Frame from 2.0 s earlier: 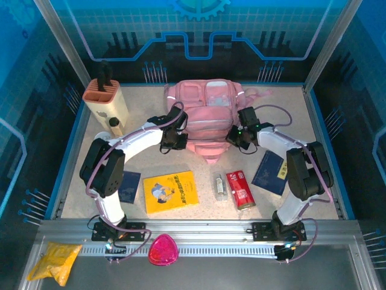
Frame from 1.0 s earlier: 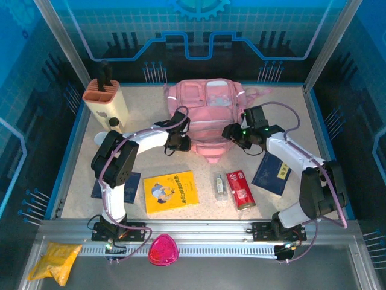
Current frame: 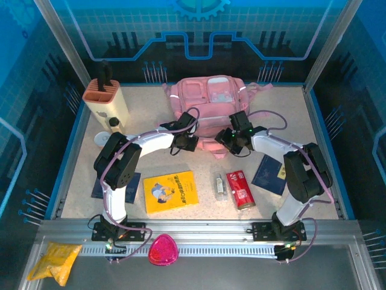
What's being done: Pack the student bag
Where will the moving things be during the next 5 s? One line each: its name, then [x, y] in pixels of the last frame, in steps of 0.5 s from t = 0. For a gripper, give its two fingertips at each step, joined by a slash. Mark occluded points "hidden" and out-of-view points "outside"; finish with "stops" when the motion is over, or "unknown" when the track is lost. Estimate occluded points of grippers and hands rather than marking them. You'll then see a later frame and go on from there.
pink backpack: [210, 112] [215, 112] [216, 112] [216, 112] [216, 112] [218, 111] [218, 111] [217, 111] [216, 111] stops
robot's left gripper: [191, 145]/[191, 145] [189, 146]/[190, 146] [197, 145]/[202, 146] [193, 147]/[199, 149] [186, 144]/[193, 146] [192, 141]/[202, 144] [201, 139]/[209, 143] [207, 139]/[208, 140] [202, 136]/[202, 136] [190, 128]/[190, 128] [171, 127]/[177, 127]
robot's right gripper: [218, 141]/[226, 147] [241, 137]/[241, 137] [224, 134]/[232, 141] [211, 141]/[221, 152] [216, 143]/[220, 150] [221, 144]/[222, 145] [223, 144]/[223, 144] [223, 142]/[223, 143] [220, 141]/[221, 142] [218, 142]/[219, 142] [204, 144]/[211, 149]

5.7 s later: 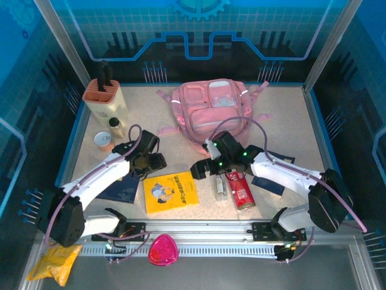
yellow book: [171, 192] [171, 192] [173, 190] [177, 188] [177, 188] [177, 188] [177, 188] [180, 184] [184, 180] stops
robot's left gripper: [148, 171]/[161, 165] [141, 186]/[157, 179] [153, 175]/[167, 168] [163, 154]/[178, 149] [144, 193]/[161, 184] [147, 207]/[162, 195] [162, 201]/[173, 190] [165, 181]/[174, 173] [164, 184]/[173, 176] [165, 187]/[173, 180] [165, 187]/[173, 181]
robot's right gripper: [194, 173]/[210, 168] [191, 184]/[206, 176] [193, 180]/[208, 171] [194, 180]/[210, 171] [193, 182]/[208, 174] [193, 184]/[208, 175] [193, 184]/[208, 178] [191, 177]/[204, 173] [190, 176]/[205, 173] [185, 180]/[201, 177] [186, 182]/[199, 179]

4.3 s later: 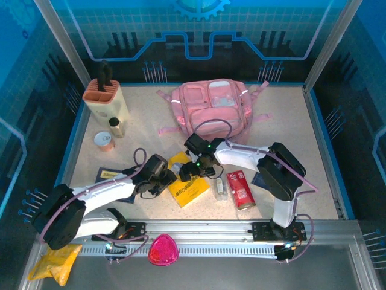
yellow book: [183, 179] [183, 179] [182, 179] [182, 179] [182, 177] [183, 164] [178, 143] [177, 138] [178, 132] [181, 127] [183, 126]
robot's left gripper: [165, 187]/[173, 179] [165, 187]/[173, 181] [165, 187]/[173, 181] [165, 187]/[173, 181] [165, 187]/[174, 179] [152, 167]/[163, 153] [164, 154]/[170, 143] [168, 142]/[169, 140] [171, 132]/[171, 131] [175, 129]/[176, 128] [176, 133]/[177, 131]
robot's right gripper: [185, 180]/[201, 176] [185, 181]/[199, 179] [183, 179]/[195, 177] [187, 178]/[194, 177] [191, 177]/[192, 177] [192, 161]/[192, 161] [189, 144]/[189, 144] [190, 143]/[191, 144] [192, 140]/[201, 146] [191, 133]/[196, 140] [192, 139]/[193, 141]

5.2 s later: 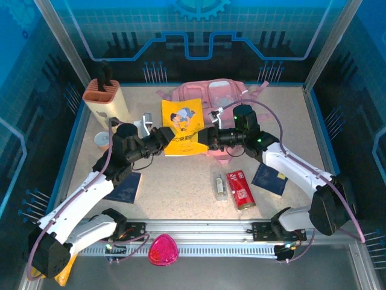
pink backpack: [212, 115] [212, 115] [212, 115] [212, 115] [211, 117] [207, 119] [203, 122] [201, 123] stops
yellow book: [184, 127] [216, 131] [247, 135] [255, 139] [249, 139] [234, 136] [219, 133] [209, 129] [203, 124] [198, 120] [199, 118]
robot's left gripper: [176, 134]/[177, 132] [168, 134]/[179, 132] [193, 123]/[207, 130] [208, 125]/[219, 135] [213, 128]/[215, 129] [206, 114]/[207, 115] [199, 101]/[200, 101] [196, 99]/[197, 100] [194, 98]/[194, 99] [194, 101]/[195, 101] [194, 103]/[194, 103]
robot's right gripper: [193, 141]/[194, 142] [220, 142]/[222, 143] [253, 148]/[255, 149] [257, 150]/[259, 151] [257, 148]/[259, 149] [259, 148]/[261, 149] [228, 148]/[229, 149] [208, 135]/[209, 136] [200, 132]/[208, 136] [198, 150]/[202, 150] [206, 138]/[207, 138]

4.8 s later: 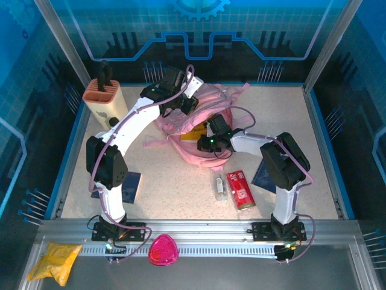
pink backpack: [199, 123] [197, 123] [194, 126] [191, 126] stops
dark blue book with yellow label: [273, 173] [273, 173] [273, 173] [273, 173] [273, 173] [268, 166] [259, 157] [258, 155] stops
robot's left gripper: [195, 103]/[195, 103] [192, 102]/[192, 103] [187, 115]/[188, 115] [193, 123]/[205, 127] [214, 145]/[227, 144] [230, 150]/[242, 148] [236, 151]/[245, 149] [236, 157]/[243, 155] stops
robot's right gripper: [199, 147]/[199, 147] [209, 136]/[211, 136] [213, 136]/[221, 138] [247, 142]/[264, 151] [268, 157]/[284, 172] [263, 163]/[277, 178] [255, 149]/[267, 163] [260, 160]/[270, 170] [256, 163]/[264, 170] [258, 161]/[265, 167] [261, 163]/[264, 166]

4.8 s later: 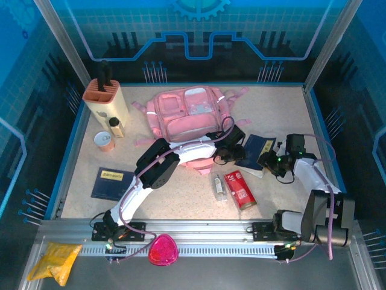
dark blue book with yellow label: [255, 155] [255, 153] [252, 149] [241, 138] [230, 127] [224, 120] [224, 118] [224, 114] [224, 114] [231, 122] [238, 130]
robot's left gripper: [236, 158]/[241, 157] [235, 158]/[241, 157] [227, 152]/[237, 150] [216, 139]/[228, 133] [215, 129]/[222, 119] [215, 127]/[219, 121] [215, 125]/[216, 124] [214, 120]/[215, 119] [214, 122]/[215, 121] [212, 127]/[213, 126] [200, 138]/[209, 138]
robot's right gripper: [259, 162]/[265, 167] [262, 163]/[264, 165] [263, 156]/[263, 156] [256, 141]/[256, 141] [236, 129]/[236, 129] [238, 132]/[238, 132] [238, 132]/[238, 132] [234, 129]/[241, 138] [229, 122]/[231, 130] [230, 131]/[230, 132] [242, 140]/[242, 140]

